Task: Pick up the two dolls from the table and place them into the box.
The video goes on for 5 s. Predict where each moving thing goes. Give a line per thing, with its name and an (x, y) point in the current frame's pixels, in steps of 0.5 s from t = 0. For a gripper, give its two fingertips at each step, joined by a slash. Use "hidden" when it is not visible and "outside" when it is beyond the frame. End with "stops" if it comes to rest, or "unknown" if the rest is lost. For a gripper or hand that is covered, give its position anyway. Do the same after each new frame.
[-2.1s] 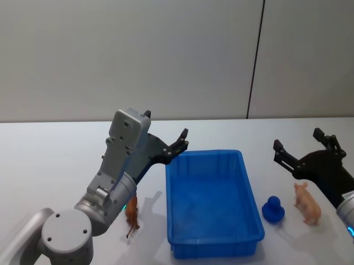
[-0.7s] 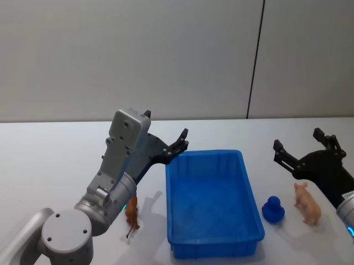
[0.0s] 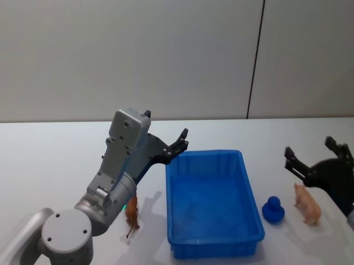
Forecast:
pink toy pig: (307, 204) (307, 204) (307, 204) (307, 204) (307, 204) (307, 203) (303, 202) (292, 184) (279, 162) (249, 172) (216, 191)
robot's right gripper: (289, 154)/(327, 143) (321, 185)/outside (320, 203)/outside (303, 207)/(336, 198) (292, 209)/(324, 200) (289, 206)/(313, 200) (294, 205)/(305, 201) (292, 191)/(304, 187) (274, 167)/(286, 162) (241, 154)/(252, 148) (200, 157)/(215, 146)

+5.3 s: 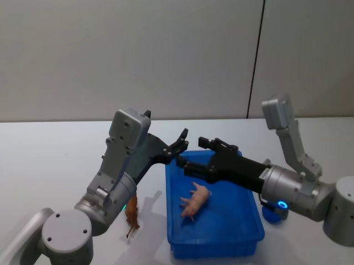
robot's right gripper: (179, 161)/(199, 144) (182, 164)/(205, 144) (223, 161)/(247, 142) (267, 150)/(296, 132) (293, 172)/(323, 157) (291, 202)/(318, 187) (280, 216)/(306, 200) (269, 215)/(294, 199) (261, 214)/(285, 197) (258, 214)/(281, 198) (255, 215)/(278, 199)

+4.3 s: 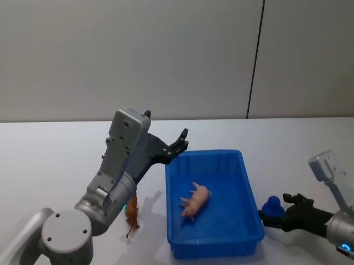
blue rubber duck: (273, 210) (273, 210) (273, 209) (273, 208) (274, 205) (272, 181) (255, 149) (242, 143) (236, 155) (232, 170) (229, 205)
robot's right gripper: (261, 216)/(284, 199) (255, 214)/(278, 197) (257, 216)/(278, 200) (261, 214)/(274, 205) (264, 210)/(274, 202) (263, 185)/(271, 179) (247, 150)/(253, 143) (233, 144)/(237, 139) (229, 165)/(233, 160) (223, 176)/(227, 170) (216, 184)/(228, 167)

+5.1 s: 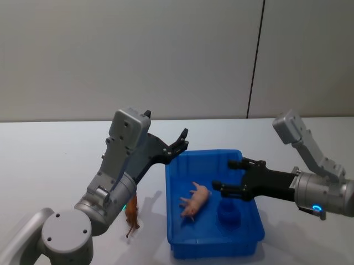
robot's left gripper: (149, 112)/(184, 129) (149, 112)/(184, 129) (149, 112)/(184, 129) (148, 113)/(183, 131) (131, 133)/(166, 149) (112, 166)/(148, 180) (114, 192)/(148, 204) (115, 198)/(149, 210) (114, 195)/(146, 205) (116, 193)/(148, 203) (117, 194)/(149, 203)
robot's right gripper: (215, 186)/(229, 167) (218, 181)/(237, 158) (241, 159)/(264, 139) (274, 141)/(303, 126) (313, 127)/(347, 118) outside outside outside stops

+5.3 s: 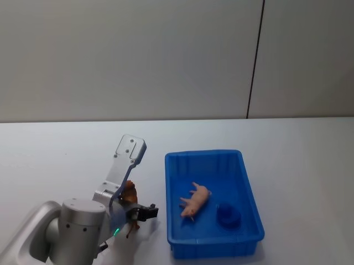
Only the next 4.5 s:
pink toy pig: (196, 202) (196, 202) (196, 202) (196, 202) (196, 202) (196, 202) (194, 202) (188, 202) stops
blue rubber duck: (228, 215) (228, 215) (228, 215) (228, 215) (228, 215) (228, 215) (230, 217) (234, 224) (232, 223) (231, 223)
brown toy lion: (131, 205) (133, 204) (137, 202) (137, 184) (147, 151) (172, 138) (196, 161) (213, 199) (217, 198) (220, 197)
robot's left gripper: (119, 196)/(151, 206) (123, 199)/(149, 207) (130, 202)/(143, 206) (129, 184)/(142, 187) (140, 148)/(152, 152) (167, 135)/(180, 139) (191, 157)/(202, 161) (196, 169)/(216, 175) (188, 161)/(218, 170) (170, 132)/(202, 141)

